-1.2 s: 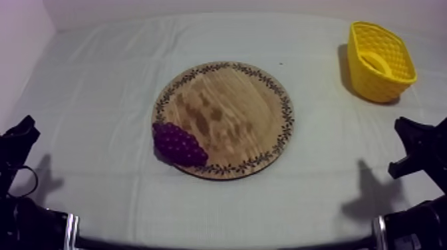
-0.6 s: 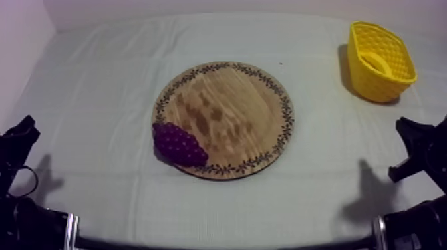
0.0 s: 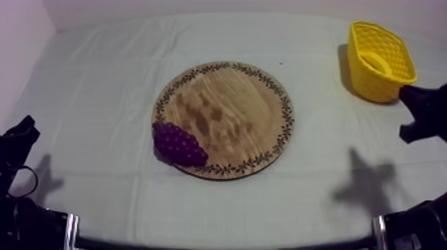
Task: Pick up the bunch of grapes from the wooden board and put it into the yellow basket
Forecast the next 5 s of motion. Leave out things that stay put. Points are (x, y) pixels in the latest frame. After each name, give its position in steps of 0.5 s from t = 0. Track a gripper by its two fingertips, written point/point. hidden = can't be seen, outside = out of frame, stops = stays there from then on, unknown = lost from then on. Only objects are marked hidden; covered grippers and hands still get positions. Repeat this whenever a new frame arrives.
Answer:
bunch of purple grapes: (179, 145) (179, 145) (179, 145) (179, 145) (179, 145) (179, 145) (179, 145) (179, 145) (178, 144) (177, 143) (182, 134)
robot's right gripper: (405, 98)/(406, 98) (392, 18)/(392, 18) outside (259, 13)/(262, 12) (213, 77)/(216, 73) (181, 114)/(214, 75) (163, 137)/(199, 91) (163, 144)/(195, 102) (168, 153)/(198, 114) (166, 159)/(194, 120) (170, 148)/(187, 121)

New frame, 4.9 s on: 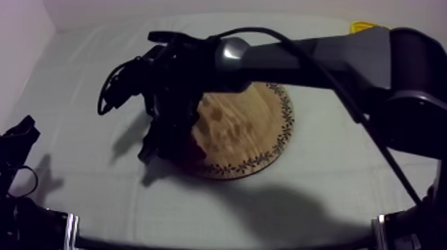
bunch of purple grapes: (177, 142) (215, 81) (261, 48) (311, 36) (362, 23) (369, 39) (364, 61) stops
robot's right gripper: (169, 151)/(186, 124) (190, 106)/(212, 80) (264, 19)/(290, 6) (327, 6)/(351, 2) (354, 22)/(377, 21) (368, 36)/(391, 35) (368, 27)/(401, 27) outside (398, 8)/(400, 8) (392, 89)/(392, 89) (391, 125)/(392, 124)

